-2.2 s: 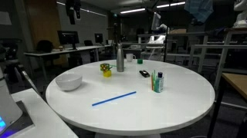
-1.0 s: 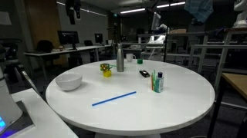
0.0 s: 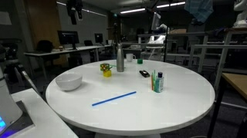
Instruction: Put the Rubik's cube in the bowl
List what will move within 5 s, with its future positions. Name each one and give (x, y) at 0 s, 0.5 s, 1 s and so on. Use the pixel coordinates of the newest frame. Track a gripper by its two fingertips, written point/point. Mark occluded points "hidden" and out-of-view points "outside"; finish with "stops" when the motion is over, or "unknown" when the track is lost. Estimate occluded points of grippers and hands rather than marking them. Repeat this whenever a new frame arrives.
gripper: (81, 21)/(75, 25) (94, 27)/(87, 30) (102, 33)/(94, 36) (105, 36)/(97, 38) (111, 42)/(103, 43) (112, 49)/(104, 49) (107, 55)/(100, 54) (102, 61)/(95, 59) (101, 65)/(93, 63) (103, 64)/(95, 62) (106, 62)/(98, 62)

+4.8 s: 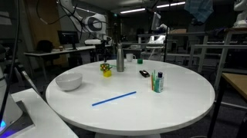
Rubik's cube: (105, 67) (105, 67) (105, 67) (105, 67) (105, 67) (105, 67) (105, 65) (104, 58) (98, 59) (87, 66) (81, 68)
gripper: (105, 63)/(96, 62) (107, 63)/(98, 62) (109, 63)/(100, 62) (111, 64)/(102, 63) (111, 64)/(103, 64) (111, 66)/(102, 65) (109, 68)/(103, 67) (109, 59)/(104, 59) (102, 57)/(99, 56) (90, 66)/(89, 64) (83, 69)/(83, 67)

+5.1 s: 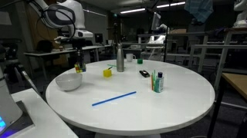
Rubik's cube: (80, 68) (74, 65) (73, 66) (72, 67) (71, 69) (70, 74) (69, 80) (68, 82) stops
gripper: (82, 69)/(83, 66) (75, 67)/(77, 64) (70, 66)/(74, 64) (70, 67)/(73, 65) (73, 68)/(76, 66) (77, 71)/(80, 69) (77, 74)/(82, 70) (78, 74)/(83, 71) (80, 71)/(85, 67) (73, 61)/(80, 57) (56, 50)/(67, 49)

